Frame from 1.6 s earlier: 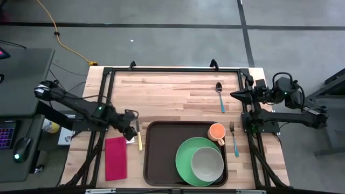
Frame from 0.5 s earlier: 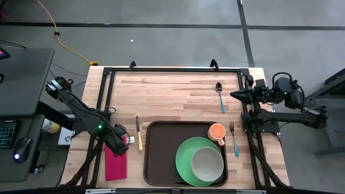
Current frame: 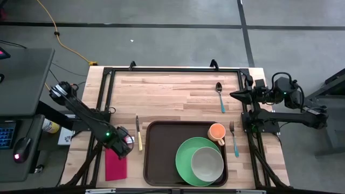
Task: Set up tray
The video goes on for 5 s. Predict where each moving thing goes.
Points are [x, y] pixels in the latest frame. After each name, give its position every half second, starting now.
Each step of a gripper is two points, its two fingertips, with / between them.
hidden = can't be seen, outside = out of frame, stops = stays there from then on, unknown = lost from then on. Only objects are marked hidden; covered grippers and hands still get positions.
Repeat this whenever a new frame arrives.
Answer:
pink folded napkin: [116, 158] [119, 154] [124, 142] [135, 121] [144, 107] stops
yellow-handled knife: [139, 134] [139, 134] [141, 131] [147, 127] [151, 125] stops
robot's left gripper: [119, 145]/[119, 145] [119, 147]/[119, 147] [128, 127]/[128, 127] [140, 105]/[140, 105] [148, 97]/[148, 97] [149, 91]/[150, 92] [137, 87]/[143, 90] [131, 92]/[139, 94] [132, 94]/[140, 96] [134, 96]/[142, 97] [138, 97]/[145, 98]

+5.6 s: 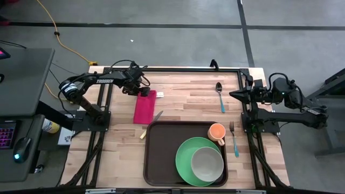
pink folded napkin: [144, 107] [144, 107] [145, 106] [145, 101] [146, 95] [147, 92] [155, 109] [152, 135] [154, 140] [163, 147] [164, 156]
robot's left gripper: [139, 96]/[147, 97] [140, 96]/[143, 97] [140, 96]/[141, 96] [142, 90]/[142, 91] [144, 84]/[144, 84] [143, 86]/[143, 86] [148, 102]/[148, 102] [146, 127]/[146, 127] [149, 135]/[149, 135] [158, 143]/[158, 143] [162, 155]/[162, 155]

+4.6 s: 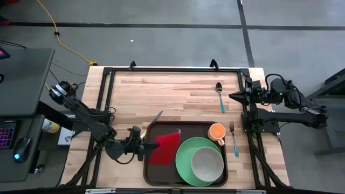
pink folded napkin: [164, 148] [163, 158] [161, 154] [164, 152] [168, 152] [168, 156] [166, 157] [163, 153] stops
robot's left gripper: [159, 145]/[159, 145] [161, 153]/[161, 153] [156, 140]/[156, 140] [164, 140]/[164, 140] [167, 147]/[168, 147] [160, 154]/[160, 154] [167, 157]/[167, 157] [162, 141]/[162, 141] [155, 134]/[156, 134] [157, 136]/[157, 136] [163, 135]/[165, 137]

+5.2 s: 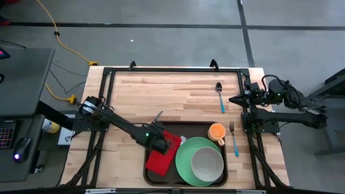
robot's left gripper: [160, 131]/[163, 133] [158, 137]/[159, 138] [155, 157]/[155, 157] [157, 162]/[157, 162] [159, 167]/[159, 168] [159, 166]/[159, 166] [171, 162]/[171, 162] [171, 145]/[171, 145] [171, 132]/[171, 132] [169, 139]/[169, 139] [164, 145]/[164, 145]

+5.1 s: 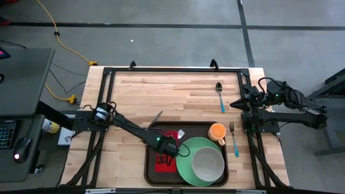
pink folded napkin: [167, 151] [161, 154] stops
robot's left gripper: [163, 146]/[163, 146] [157, 148]/[157, 148] [159, 137]/[159, 138] [151, 118]/[151, 119] [150, 120]/[153, 124] [154, 112]/[157, 115] [155, 113]/[159, 116] [152, 114]/[158, 119] [152, 117]/[158, 122] stops

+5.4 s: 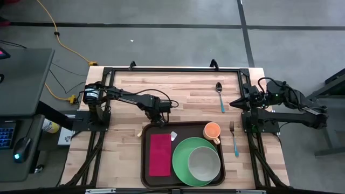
yellow-handled knife: [149, 124] [147, 122] [144, 120] [142, 119] [141, 118] [141, 118] [141, 118] [141, 117] [141, 117] [143, 119] [146, 120]
robot's left gripper: [152, 118]/[155, 121] [153, 118]/[154, 119] [149, 116]/[149, 116] [145, 114]/[145, 114] [143, 107]/[143, 108] [137, 116]/[141, 122] [135, 116]/[140, 123] [135, 117]/[138, 122] [136, 119]/[137, 121] [140, 118]/[141, 118] [146, 120]/[147, 120]

